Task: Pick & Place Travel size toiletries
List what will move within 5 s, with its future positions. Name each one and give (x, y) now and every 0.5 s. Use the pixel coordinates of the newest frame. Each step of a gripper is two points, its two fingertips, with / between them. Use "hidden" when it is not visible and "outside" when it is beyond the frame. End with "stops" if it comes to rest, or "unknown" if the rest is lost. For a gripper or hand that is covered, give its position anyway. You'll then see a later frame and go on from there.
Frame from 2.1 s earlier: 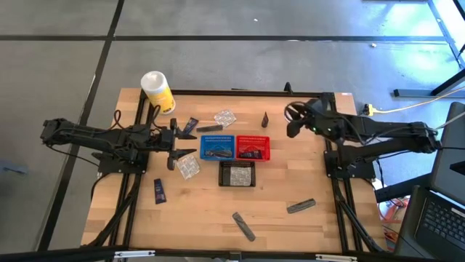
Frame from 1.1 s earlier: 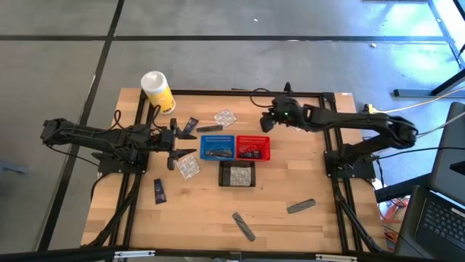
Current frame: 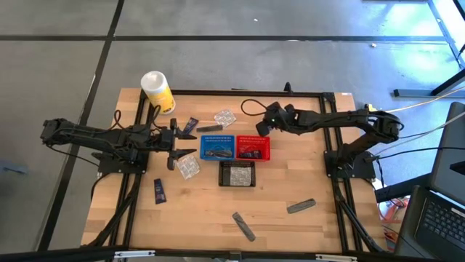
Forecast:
dark toiletry tube: hidden hidden hidden hidden (260, 120) (253, 129) (247, 139) (246, 152) (246, 152) (250, 146) (251, 143)
robot's right gripper: (264, 119)/(270, 115) (267, 117)/(268, 116) (266, 118)/(266, 118) (266, 118)/(266, 118) (264, 114)/(264, 114) (258, 120)/(258, 120) (253, 136)/(253, 136) (253, 149)/(253, 149) (253, 150)/(253, 150) (260, 142)/(260, 142) (260, 144)/(260, 144)

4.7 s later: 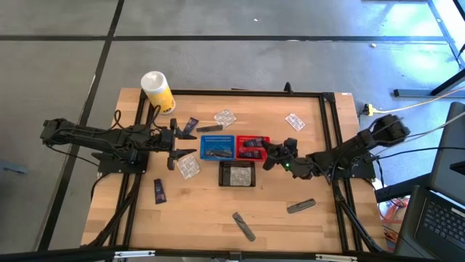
dark toiletry tube: (252, 143) (250, 144) (249, 143) (248, 144) (245, 146) stops
robot's right gripper: (262, 142)/(262, 142) (259, 144)/(259, 144) (257, 141)/(257, 141) (255, 142)/(255, 142) (250, 143)/(250, 143) (248, 145)/(251, 144) (247, 144)/(252, 141) (245, 153)/(247, 150) (246, 152)/(247, 152) (247, 156)/(247, 155) (255, 155)/(255, 155)

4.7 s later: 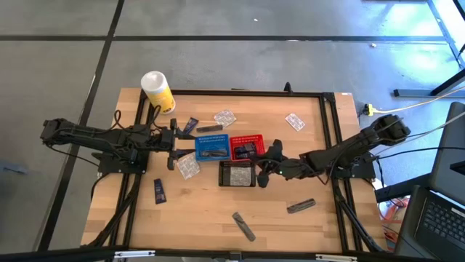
robot's left gripper: (197, 138)/(197, 149) (197, 138)/(197, 149) (197, 138)/(197, 149) (197, 138)/(197, 149) (197, 138)/(197, 149) (197, 138)/(197, 149) (197, 138)/(197, 149) (197, 139)/(197, 150) (197, 139)/(197, 150) (197, 139)/(197, 150) (195, 129)/(197, 138)
robot's right gripper: (250, 157)/(250, 156) (258, 152)/(258, 152) (265, 145)/(265, 145) (271, 144)/(271, 144) (267, 142)/(267, 142) (258, 152)/(258, 152) (257, 154)/(257, 154) (253, 153)/(253, 153) (246, 174)/(246, 174) (253, 165)/(253, 165) (275, 130)/(275, 130)

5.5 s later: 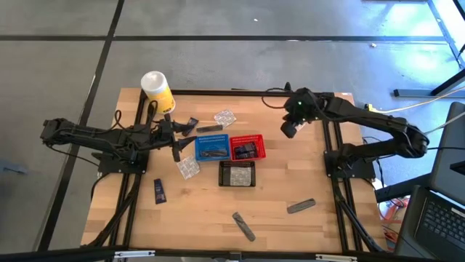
white sachet: (295, 122) (295, 122) (295, 122) (295, 122) (294, 124) (290, 129) (286, 133) (286, 133) (285, 133) (285, 131) (286, 129)
robot's right gripper: (283, 119)/(284, 119) (293, 117)/(293, 116) (294, 116)/(300, 113) (298, 124)/(306, 121) (295, 123)/(303, 121) (289, 130)/(297, 127) (279, 138)/(285, 135) (290, 133)/(296, 129) (286, 137)/(294, 133) (287, 137)/(292, 133) (289, 136)/(290, 135)

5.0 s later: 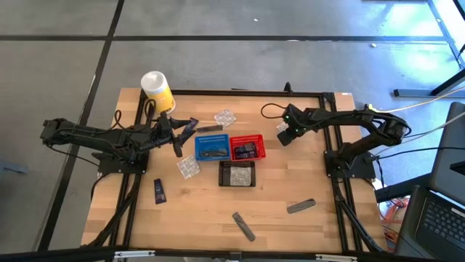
white sachet: (286, 129) (279, 128) (263, 133) (252, 145) (250, 147) (249, 148) (249, 148) (248, 148) (241, 158) (235, 167) (236, 170)
robot's right gripper: (289, 136)/(290, 135) (285, 132)/(285, 132) (264, 135)/(264, 135) (256, 149)/(256, 149) (255, 150)/(255, 150) (254, 150)/(254, 150) (253, 151)/(253, 151) (252, 151)/(252, 151) (242, 156)/(242, 156) (241, 174)/(241, 174) (245, 179)/(245, 179)

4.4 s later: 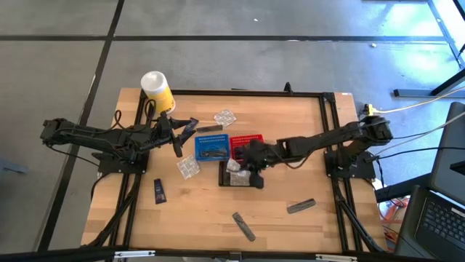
robot's left gripper: (191, 121)/(196, 130) (192, 122)/(196, 130) (192, 122)/(196, 130) (192, 122)/(196, 130) (192, 122)/(196, 130) (191, 122)/(196, 130) (191, 122)/(196, 130) (192, 122)/(196, 130) (192, 122)/(196, 130) (190, 121)/(194, 130) (204, 149)/(204, 160)
robot's right gripper: (240, 169)/(240, 169) (244, 180)/(244, 180) (244, 177)/(245, 174) (247, 180)/(248, 172) (263, 175)/(263, 172) (275, 157)/(275, 156) (286, 150)/(286, 150) (296, 147)/(296, 147) stops

